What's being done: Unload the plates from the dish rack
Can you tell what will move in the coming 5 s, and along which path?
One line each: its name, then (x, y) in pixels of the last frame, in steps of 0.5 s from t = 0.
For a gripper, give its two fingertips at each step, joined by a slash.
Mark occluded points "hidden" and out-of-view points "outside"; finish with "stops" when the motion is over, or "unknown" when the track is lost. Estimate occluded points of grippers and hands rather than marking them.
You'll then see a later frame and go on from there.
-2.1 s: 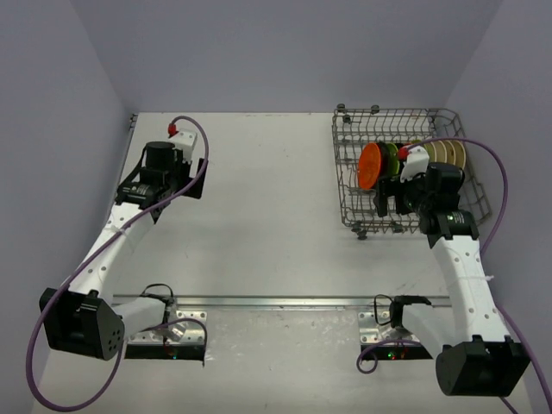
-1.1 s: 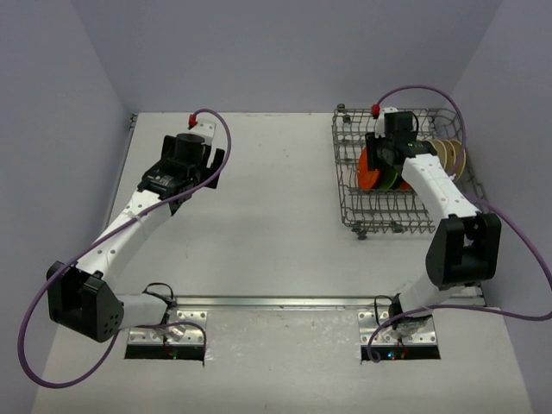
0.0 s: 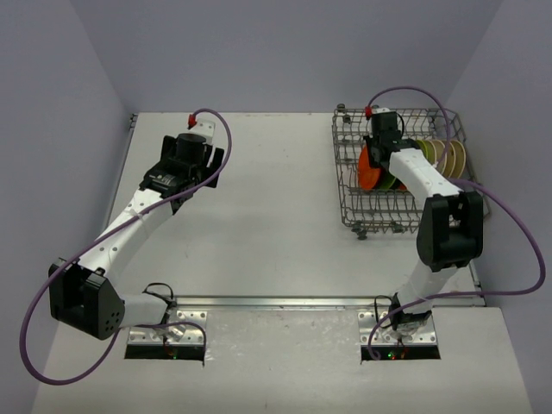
orange plate: (369, 166) (363, 145) (336, 143) (296, 182) (287, 191) (288, 192) (256, 177) (189, 146) (185, 150) (180, 152) (178, 154)
robot's left gripper: (174, 163)/(206, 173) (174, 161)/(207, 171) (229, 148)/(252, 163) (256, 167)/(270, 177) (265, 175)/(265, 175) (265, 182)/(267, 184) (246, 177)/(246, 177) (170, 152)/(170, 152) (168, 152)/(168, 152) (160, 161)/(163, 160) (154, 163)/(165, 161)
robot's right gripper: (380, 161)/(380, 161) (394, 131)/(394, 131) (352, 142)/(352, 142) (320, 172)/(320, 172) (309, 179)/(309, 179) (309, 178)/(309, 178) (304, 176)/(327, 168) (316, 176)/(340, 169) (332, 173)/(358, 169) (338, 177)/(364, 174) (351, 174)/(379, 169)

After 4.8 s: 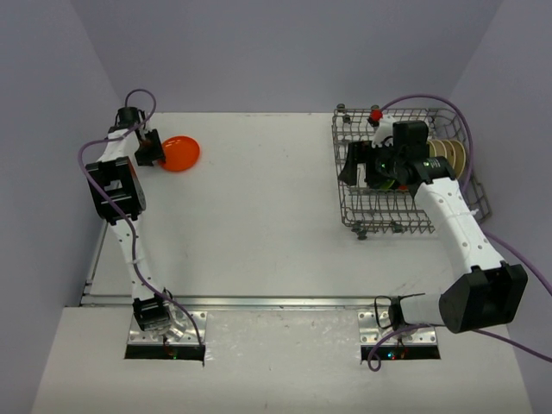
black plate: (379, 166) (379, 166) (379, 166) (379, 166) (379, 166) (379, 164) (377, 122) (302, 172) (295, 178) (246, 152) (184, 132)
robot's left gripper: (155, 164)/(164, 162) (157, 131)/(176, 132) (183, 132)/(205, 137) (182, 138)/(203, 143) (183, 139)/(205, 143) (184, 140)/(206, 144) (189, 128)/(213, 134) (264, 153)/(274, 165) (276, 177)/(278, 179) (239, 157)/(239, 157) (159, 144)/(159, 144)
robot's right gripper: (341, 176)/(368, 173) (371, 172)/(388, 169) (376, 168)/(385, 166) (378, 161)/(387, 159) (382, 154)/(392, 153) (388, 158)/(388, 158) (397, 118)/(397, 118) (315, 163)/(315, 163) (310, 171)/(310, 171) (309, 171)/(330, 160) (321, 167)/(346, 161)

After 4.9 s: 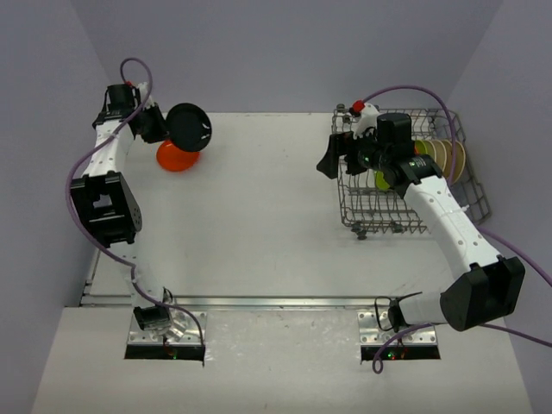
black plate: (188, 127) (174, 146) (178, 153) (178, 153) (178, 153) (178, 153) (178, 153) (178, 153) hidden (178, 153) (178, 153)
green plate: (387, 166) (387, 166) (387, 166) (387, 166) (387, 166) (388, 165) (388, 145) (356, 125) (313, 155) (265, 155) (206, 143)
robot's left gripper: (175, 137)/(175, 137) (161, 157)/(161, 157) (155, 161)/(167, 155) (146, 154)/(162, 152) (191, 136)/(210, 143) (192, 138)/(211, 145) (189, 136)/(214, 145) (230, 131)/(250, 142) (266, 156)/(279, 166) (272, 166)/(272, 166) (173, 140)/(173, 140)
robot's right gripper: (319, 166)/(344, 159) (323, 170)/(349, 164) (326, 173)/(352, 167) (361, 163)/(385, 159) (391, 157)/(403, 156) (391, 159)/(398, 159) (403, 150)/(403, 150) (383, 118)/(383, 118) (317, 162)/(317, 162) (309, 162)/(323, 157) (336, 153)/(359, 154)

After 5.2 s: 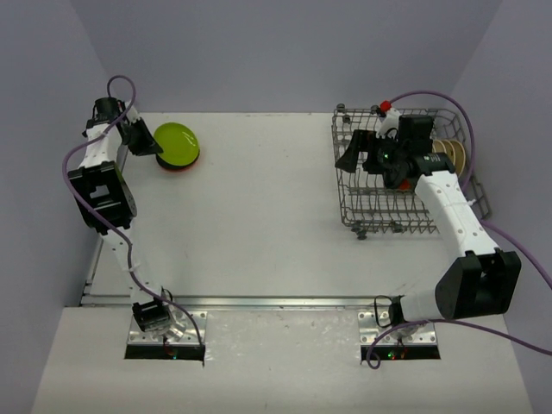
black plate: (396, 166) (396, 166) (396, 166) (396, 166) (396, 166) (397, 164) (396, 155) (362, 133) (296, 177) (286, 174) (183, 132)
robot's left gripper: (163, 151)/(163, 151) (163, 154)/(165, 153) (149, 158)/(166, 148) (139, 131)/(166, 132) (193, 144)/(222, 159) (193, 141)/(223, 156) (196, 139)/(227, 154) (231, 126)/(259, 145) (264, 164)/(278, 177) (267, 173)/(267, 173) (168, 137)/(168, 137)
robot's right gripper: (337, 164)/(361, 165) (337, 166)/(361, 167) (337, 167)/(361, 168) (364, 161)/(393, 160) (392, 169)/(414, 169) (396, 165)/(407, 165) (412, 154)/(412, 154) (376, 130)/(376, 130) (318, 168)/(318, 168) (308, 173)/(329, 161) (338, 182)/(365, 177)

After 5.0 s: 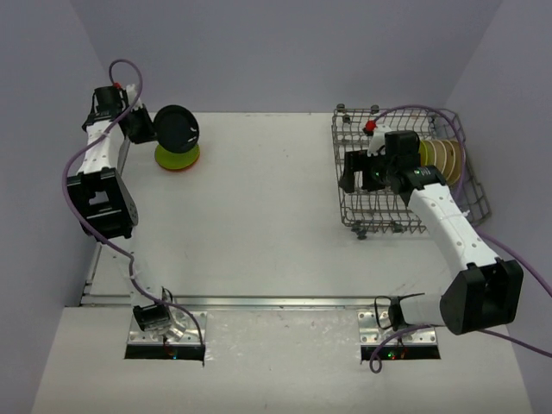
black plate: (176, 129) (176, 144) (180, 151) (180, 152) hidden hidden hidden hidden (180, 152) hidden hidden
orange plate: hidden hidden (406, 166) (406, 166) (406, 166) (406, 166) (407, 163) (401, 122) (349, 148) (304, 181) (294, 180)
robot's left gripper: (163, 137)/(163, 137) (164, 153)/(164, 152) (139, 147)/(165, 143) (170, 111)/(204, 124) (183, 125)/(214, 140) (182, 125)/(214, 140) (183, 126)/(215, 140) (195, 122)/(227, 136) (252, 144)/(272, 161) (269, 164)/(283, 179) (278, 174)/(278, 174)
robot's right gripper: (340, 183)/(368, 179) (348, 188)/(376, 186) (357, 180)/(386, 176) (394, 166)/(424, 164) (393, 163)/(421, 159) (397, 158)/(417, 155) (416, 155)/(416, 155) (423, 109)/(423, 109) (339, 151)/(339, 151) (321, 168)/(321, 168) (314, 170)/(322, 166)

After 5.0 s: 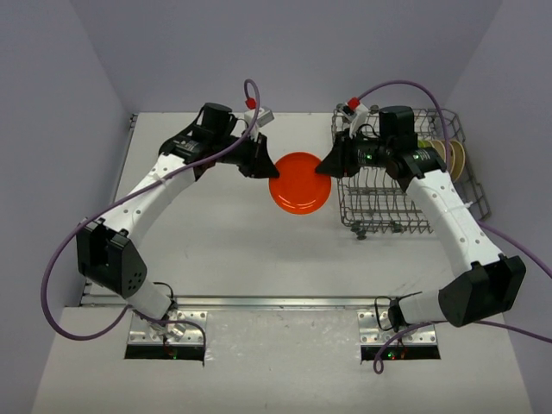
orange plate: (300, 183) (207, 137) (185, 144) (179, 147) (175, 149) (179, 151) stops
green plate: (416, 164) (416, 164) (416, 164) (416, 164) (416, 164) (416, 164) (416, 164) (416, 164) (416, 164) (414, 136) (411, 110)
robot's left gripper: (279, 174)/(279, 174) (190, 139)/(190, 139) (165, 149)/(165, 149) (163, 148)/(163, 148) (155, 149)/(159, 147) (131, 143)/(161, 144) (182, 135)/(212, 149) (207, 139)/(234, 156) (207, 138)/(234, 155) (212, 130)/(242, 146) (241, 138)/(263, 154)
robot's right gripper: (316, 169)/(320, 167) (333, 168)/(358, 162) (346, 175)/(372, 172) (346, 175)/(373, 172) (346, 177)/(373, 173) (359, 175)/(387, 171) (409, 163)/(419, 163) (422, 150)/(432, 150) (421, 158)/(427, 158) (437, 143)/(437, 143) (383, 131)/(383, 131)

